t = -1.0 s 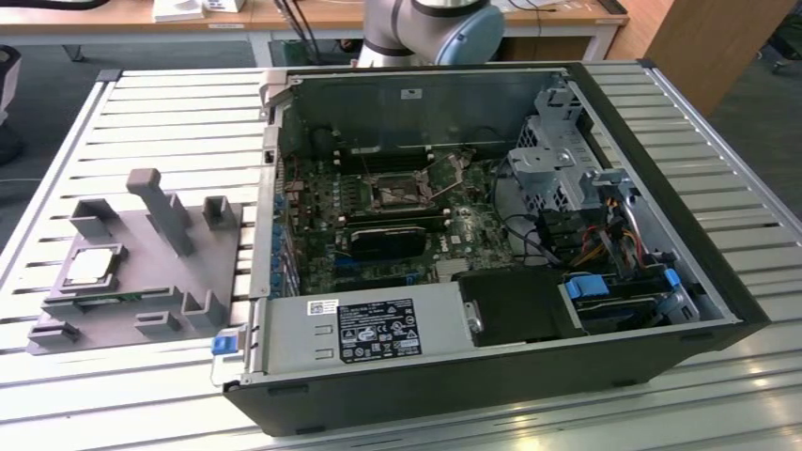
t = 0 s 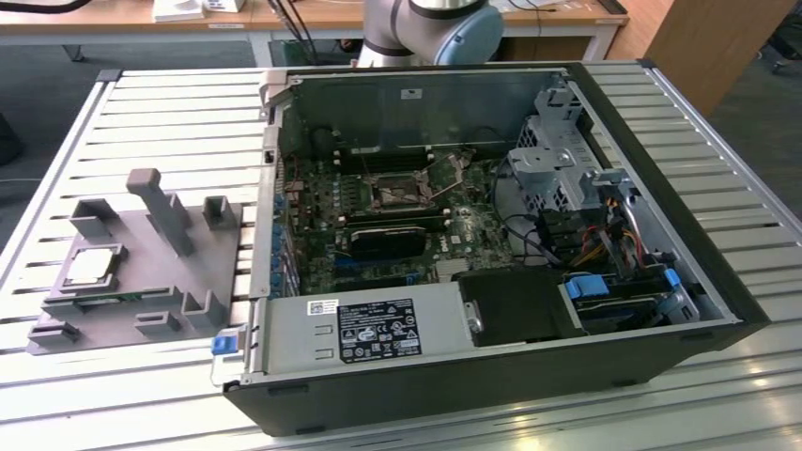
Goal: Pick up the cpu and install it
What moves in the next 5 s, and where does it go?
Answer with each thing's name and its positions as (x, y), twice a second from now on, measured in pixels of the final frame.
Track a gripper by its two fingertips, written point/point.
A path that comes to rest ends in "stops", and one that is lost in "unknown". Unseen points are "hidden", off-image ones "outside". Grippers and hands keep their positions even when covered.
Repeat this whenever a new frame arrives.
gripper: (2, 174)/(1, 174) (1, 175)/outside (2, 176)/(1, 176) (4, 179)/(3, 179) (8, 188)/(7, 188) (14, 195)/(13, 195) (23, 200)/(16, 201) (40, 205)/(10, 206) (47, 208)/(9, 210) stops

